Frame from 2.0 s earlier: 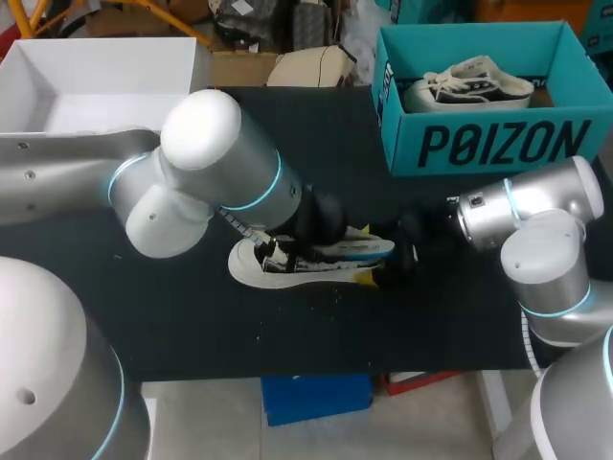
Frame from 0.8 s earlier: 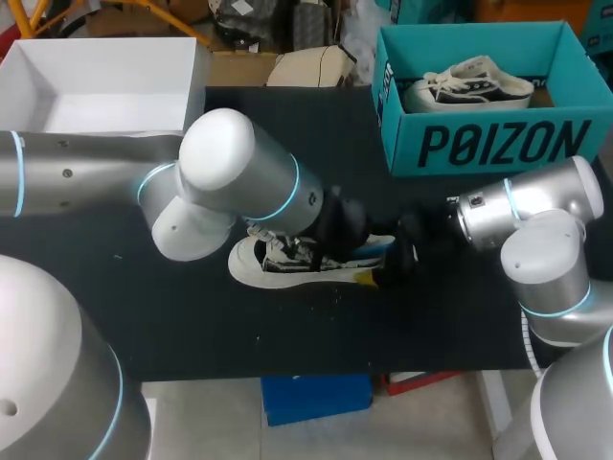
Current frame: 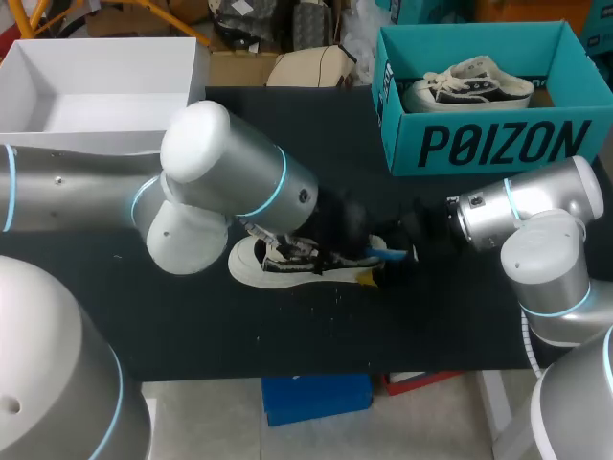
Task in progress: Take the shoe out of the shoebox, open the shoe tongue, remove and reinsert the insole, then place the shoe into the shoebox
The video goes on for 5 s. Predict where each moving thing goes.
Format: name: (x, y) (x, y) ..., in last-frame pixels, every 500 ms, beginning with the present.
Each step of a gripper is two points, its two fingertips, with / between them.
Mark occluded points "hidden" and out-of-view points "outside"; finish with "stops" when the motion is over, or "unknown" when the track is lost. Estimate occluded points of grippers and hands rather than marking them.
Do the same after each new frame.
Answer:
blue and white insole: (335, 253) (361, 221) (361, 189) (363, 183) (374, 164) (390, 134) (397, 108) stops
robot's left gripper: (370, 250)/(369, 252) (388, 200)/(387, 203) (380, 169)/(380, 172) (382, 164)/(382, 167) (379, 126)/(379, 128) (385, 93)/(384, 95) (391, 64)/(390, 65) stops
robot's right gripper: (355, 277)/(354, 245) (355, 277)/(354, 245) (355, 277)/(354, 245) (355, 277)/(354, 245) (355, 278)/(354, 245) (355, 278)/(354, 245) (355, 278)/(354, 245) (361, 280)/(359, 242) (378, 273)/(371, 235) (370, 269)/(363, 229) (362, 266)/(353, 227)

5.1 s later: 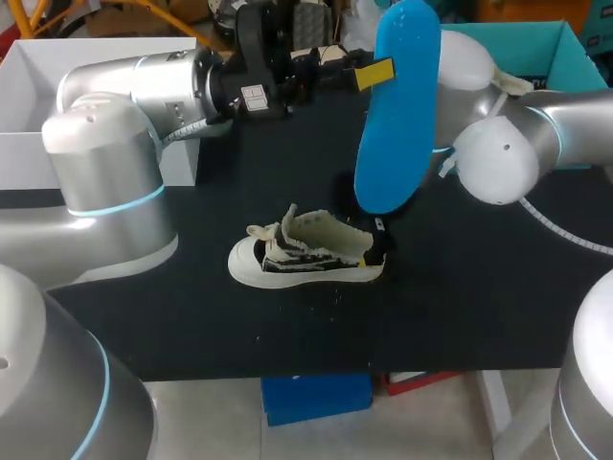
robot's right gripper: (362, 266)/(352, 227) (356, 267)/(345, 229) (347, 266)/(339, 227) (351, 262)/(347, 222) (354, 268)/(350, 229) (356, 275)/(353, 237) (357, 279)/(355, 242) (372, 261)/(370, 222) (361, 250)/(352, 211) (336, 243)/(324, 208) (320, 242)/(308, 211)

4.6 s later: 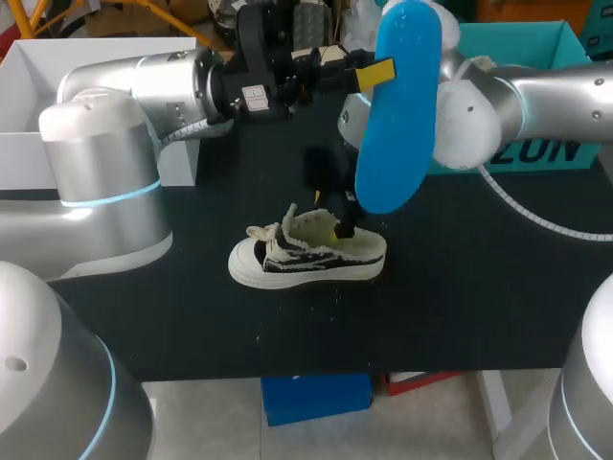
black and white canvas sneaker: (306, 252) (306, 252) (306, 252) (310, 248) (329, 227) (343, 211) (334, 209) (325, 208) (322, 208) (326, 209) (331, 211)
robot's right gripper: (331, 242)/(320, 208) (318, 243)/(307, 212) (310, 241)/(305, 225) (307, 234)/(307, 233) (321, 222)/(321, 221) (354, 186)/(354, 186) (353, 180)/(354, 180) (342, 183)/(342, 183) (336, 196)/(336, 196) (339, 198)/(349, 199) (327, 168)/(368, 180)

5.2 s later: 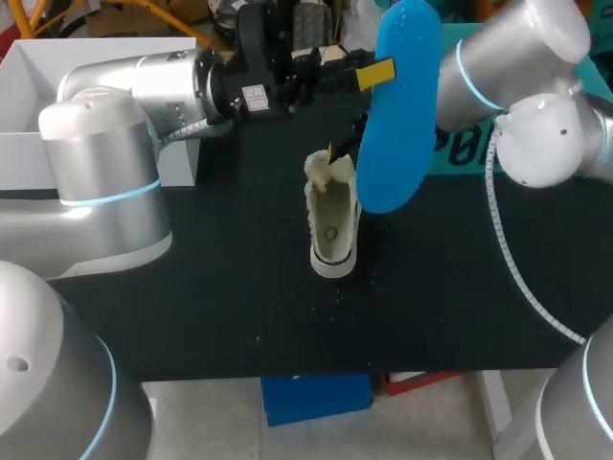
blue and white insole: (398, 108) (399, 108) (399, 107) (398, 129) (398, 154) (399, 177) (397, 211) (393, 231) (385, 236) (368, 229) (350, 207)
robot's left gripper: (393, 64)/(392, 66) (393, 64)/(392, 66) (393, 64)/(392, 66) (404, 96)/(404, 99) (408, 128)/(408, 132) (412, 135)/(412, 139) (409, 219)/(408, 222) (394, 244)/(392, 247) (397, 275)/(395, 278) (367, 275)/(366, 276) (345, 250)/(344, 251)
robot's right gripper: (329, 160)/(368, 172) (341, 156)/(370, 173) (357, 131)/(370, 160) (364, 128)/(375, 157) stops

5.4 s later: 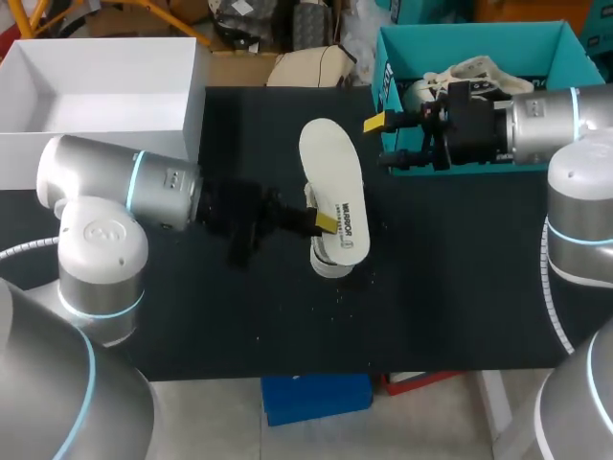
robot's left gripper: (336, 229)/(335, 230) (328, 223)/(327, 224) (327, 223)/(326, 224) (327, 223)/(326, 224) (327, 223)/(326, 224) (327, 223)/(326, 224) (326, 219)/(321, 225) (308, 207)/(275, 233) (333, 192)/(285, 217) (343, 190)/(286, 209) (358, 190)/(299, 195)
robot's right gripper: (364, 128)/(375, 157) (364, 128)/(375, 157) (360, 135)/(366, 163) (354, 156)/(356, 173) (336, 168)/(339, 184) (325, 173)/(327, 185) (325, 178)/(326, 180) stops

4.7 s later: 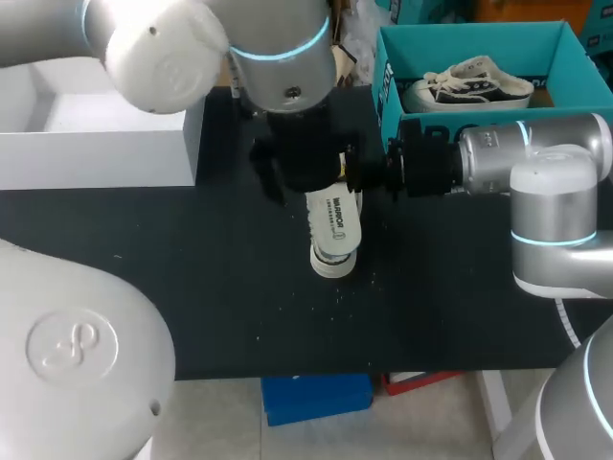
robot's left gripper: (349, 189)/(291, 202) (361, 189)/(303, 190) (365, 190)/(308, 186) (358, 191)/(300, 190) (354, 179)/(296, 178) (345, 139)/(289, 139) (335, 112)/(282, 114) (339, 123)/(285, 125) (343, 165)/(287, 169) (349, 197)/(291, 201) (354, 202)/(294, 206)

